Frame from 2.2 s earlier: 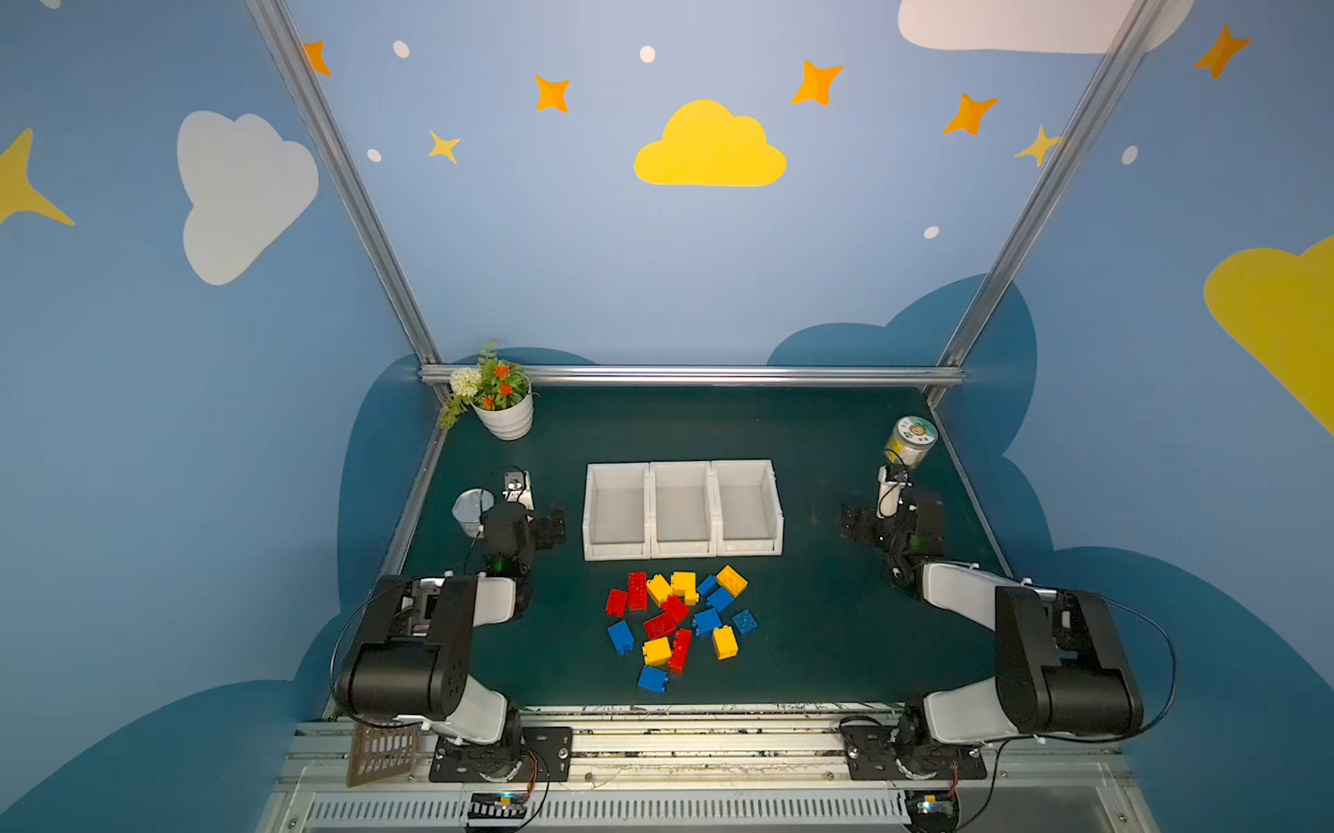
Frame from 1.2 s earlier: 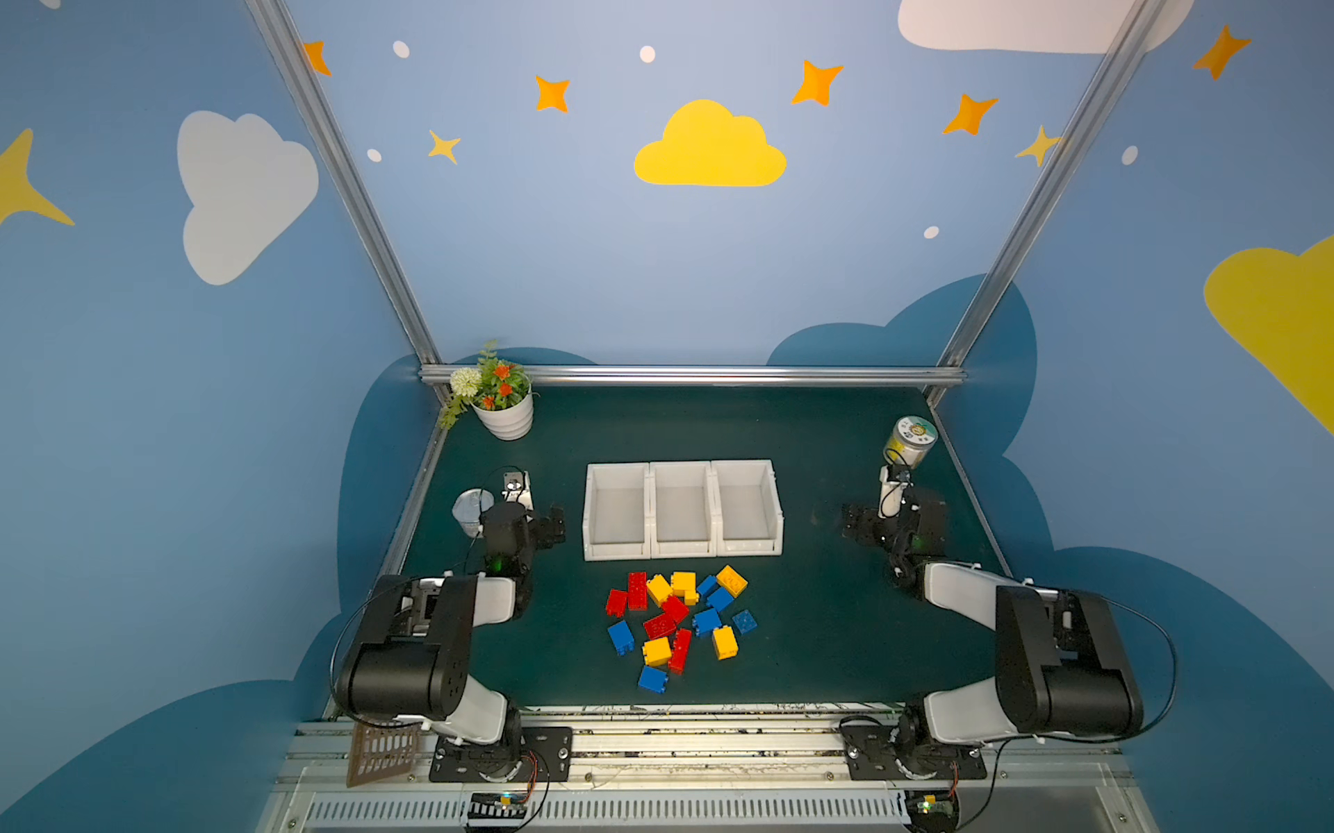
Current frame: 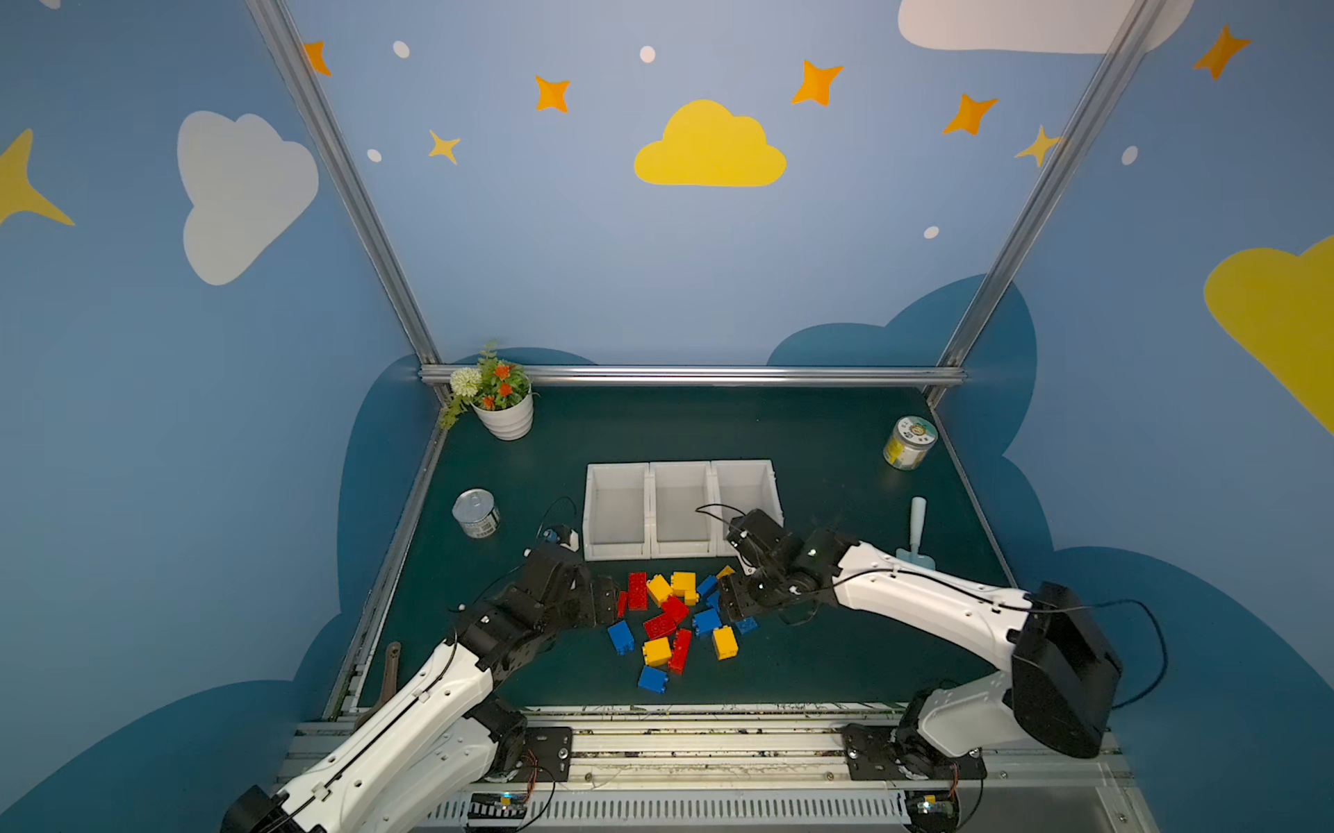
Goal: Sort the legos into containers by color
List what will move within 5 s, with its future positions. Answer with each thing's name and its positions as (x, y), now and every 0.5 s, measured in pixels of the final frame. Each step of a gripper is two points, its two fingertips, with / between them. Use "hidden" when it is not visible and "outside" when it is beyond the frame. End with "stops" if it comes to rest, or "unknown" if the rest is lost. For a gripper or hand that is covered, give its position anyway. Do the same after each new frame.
right gripper: (721, 585)/(725, 619) (704, 599)/(716, 629) (692, 606)/(711, 633) (693, 607)/(709, 632) (698, 602)/(711, 624) (703, 578)/(717, 602) (701, 571)/(719, 598) (696, 603)/(719, 628) (699, 607)/(719, 628) (716, 564)/(730, 584) (739, 506)/(750, 527)

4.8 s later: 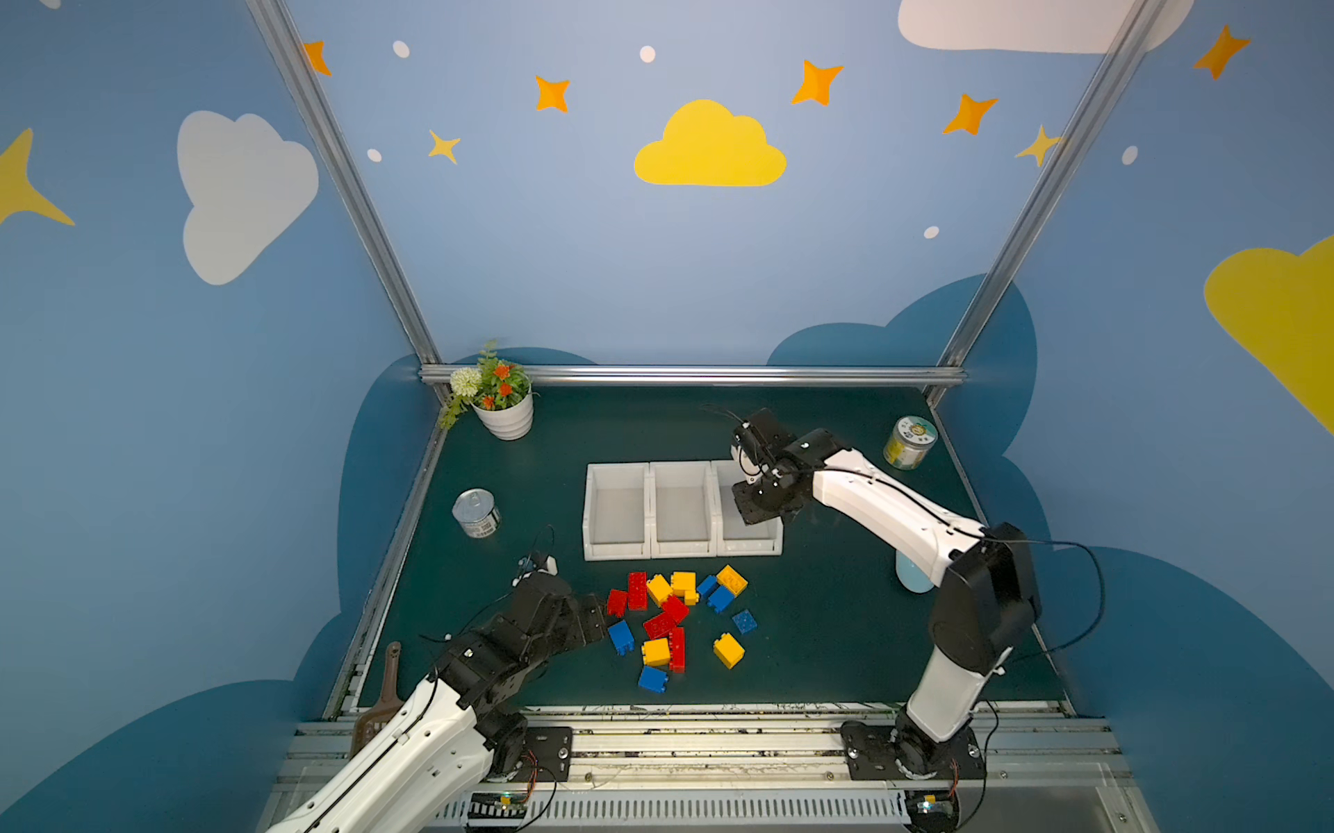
yellow lego brick: (727, 650) (727, 650) (727, 650) (727, 650) hidden hidden hidden hidden hidden (682, 529) (682, 529)
left gripper: (598, 602)/(602, 635) (600, 602)/(602, 635) (621, 606)/(619, 638) (696, 616)/(680, 644) (742, 635)/(719, 661) (742, 641)/(720, 659) (731, 606)/(711, 623) (711, 538)/(692, 554) (699, 504)/(680, 519) (701, 504)/(686, 526) (692, 509)/(682, 538)
right gripper: (740, 502)/(750, 523) (738, 512)/(748, 533) (748, 499)/(759, 528) (809, 526)/(814, 557) (830, 533)/(832, 564) stops

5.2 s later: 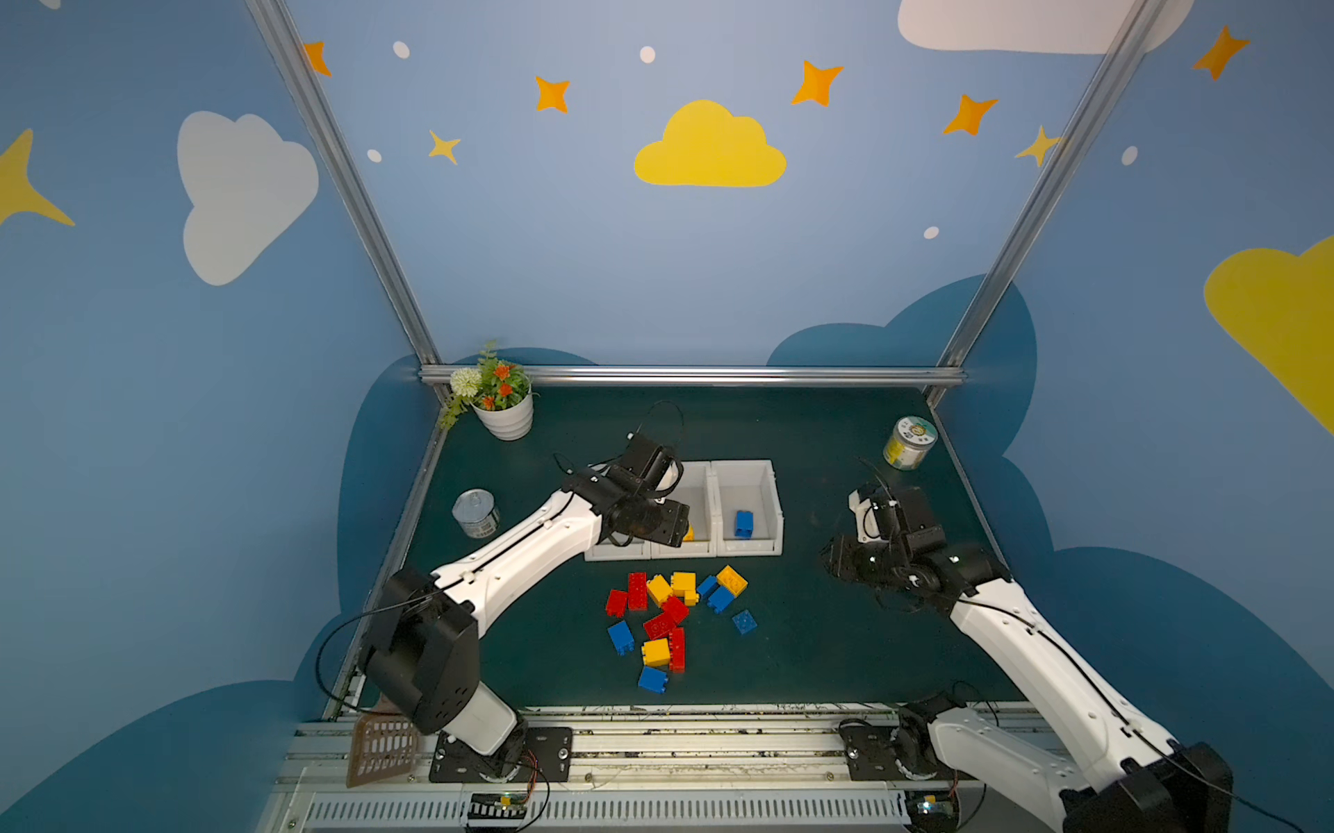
yellow lego brick: (732, 581) (732, 581) (732, 581) (732, 581) (733, 582) (735, 583) (737, 583) (713, 525) hidden (683, 498) (682, 500)
left gripper: (686, 512)/(677, 544) (647, 559)/(641, 592) (626, 590)/(620, 622) (614, 602)/(610, 634) stops
right gripper: (827, 541)/(830, 575) (809, 550)/(812, 583) (779, 552)/(784, 585) (736, 555)/(747, 584) (720, 567)/(740, 588) (722, 571)/(743, 589) (727, 573)/(746, 589) (701, 513)/(718, 531) (674, 493)/(691, 511) (678, 488)/(695, 510) (696, 494)/(712, 523)

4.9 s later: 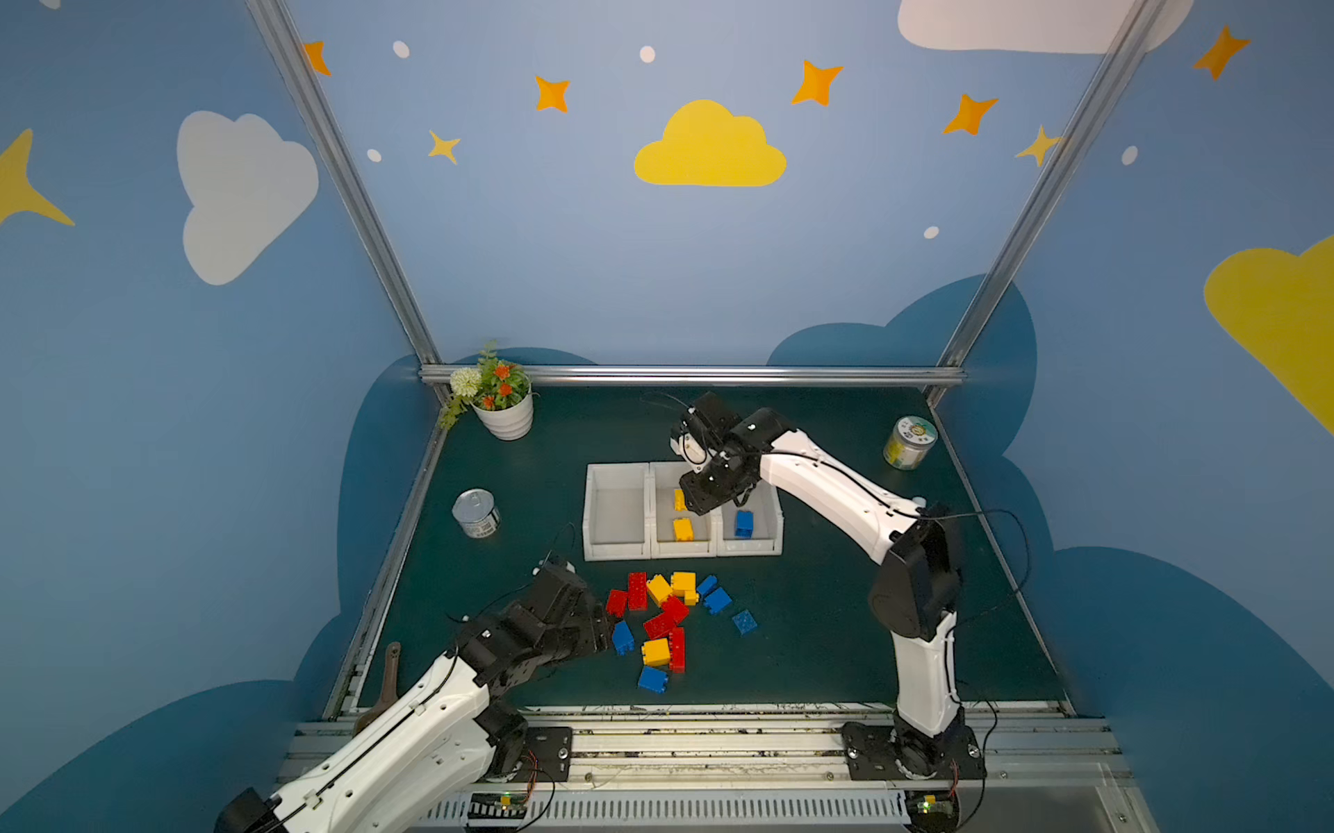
small red lego brick: (617, 604) hidden hidden hidden hidden hidden hidden hidden (623, 525) stops
left gripper: (604, 612)/(600, 646) (625, 596)/(619, 629) (625, 589)/(617, 619) (623, 590)/(615, 617) (621, 591)/(615, 615) (619, 586)/(613, 609) (613, 542)/(609, 565) (620, 507)/(616, 532) (626, 506)/(622, 536) (616, 533)/(612, 565) (606, 573)/(604, 606)
right gripper: (686, 485)/(702, 514) (725, 516)/(738, 546) (755, 523)/(764, 554) (761, 523)/(769, 554) (761, 523)/(769, 554) (763, 523)/(771, 554) (765, 523)/(773, 554) (769, 524)/(778, 555) (774, 529)/(782, 561) (768, 537)/(777, 570) (741, 549)/(752, 582)

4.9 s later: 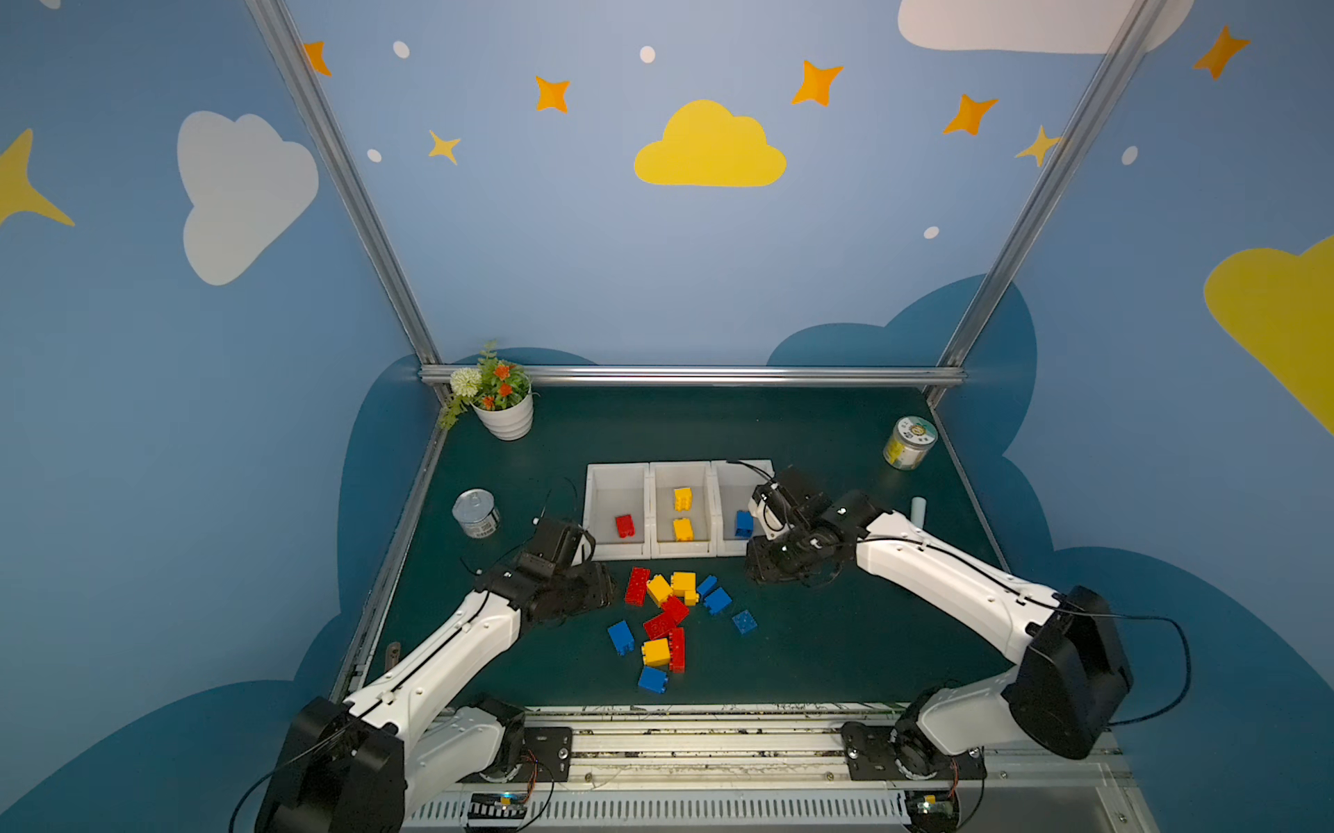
yellow lego brick: (659, 589) (659, 589) (659, 589) (658, 581) (657, 568) (657, 554) (690, 494) hidden hidden (682, 489) (682, 489)
left gripper: (607, 571)/(604, 604) (597, 587)/(598, 620) (582, 605)/(589, 637) (577, 609)/(585, 640) (576, 611)/(584, 642) (575, 612)/(584, 643) (575, 614)/(584, 646) (577, 614)/(586, 646) (579, 613)/(587, 644) (592, 602)/(596, 634) (619, 583)/(617, 616)
right gripper: (748, 548)/(759, 581) (691, 556)/(707, 586) (644, 569)/(666, 593) (645, 565)/(668, 587) (645, 553)/(667, 573) (646, 541)/(665, 558) (682, 483)/(698, 498) (669, 477)/(686, 500) (678, 474)/(693, 500) (711, 479)/(722, 511) (757, 506)/(765, 537)

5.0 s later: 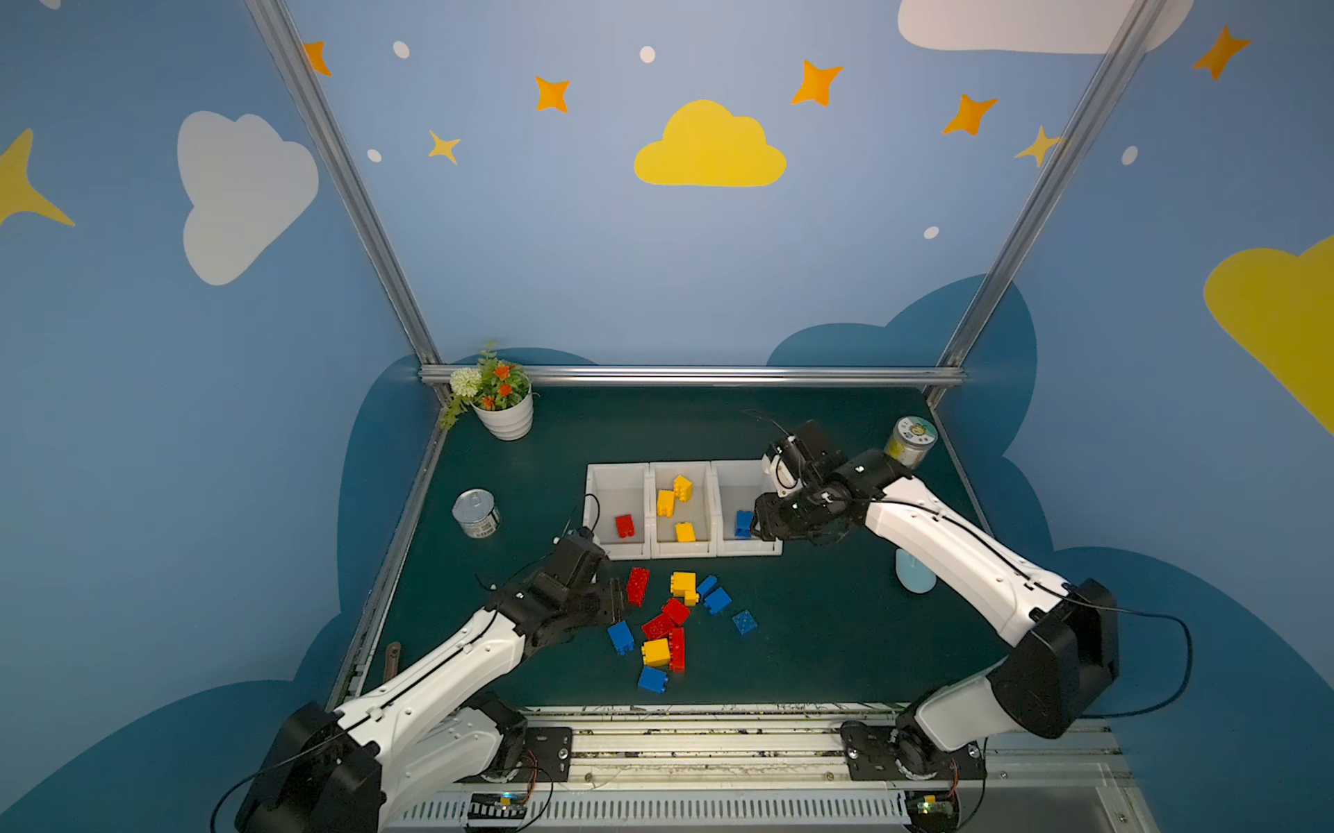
long red lego brick: (636, 587) (636, 587) hidden hidden hidden (632, 573) hidden hidden (630, 506) stops
left gripper: (619, 583)/(617, 616) (644, 571)/(638, 606) (644, 571)/(636, 606) (643, 572)/(634, 604) (648, 581)/(638, 612) (638, 570)/(630, 601) (633, 524)/(624, 553) (631, 502)/(624, 532) (620, 518)/(615, 549) (603, 548)/(602, 580) (585, 579)/(589, 612)
right gripper: (757, 506)/(765, 537) (769, 514)/(776, 546) (771, 514)/(777, 546) (773, 516)/(779, 547) (777, 519)/(784, 550) (791, 522)/(795, 553) (797, 523)/(801, 554) (801, 523)/(806, 555) (798, 525)/(803, 556) (760, 534)/(767, 565) (720, 543)/(730, 574)

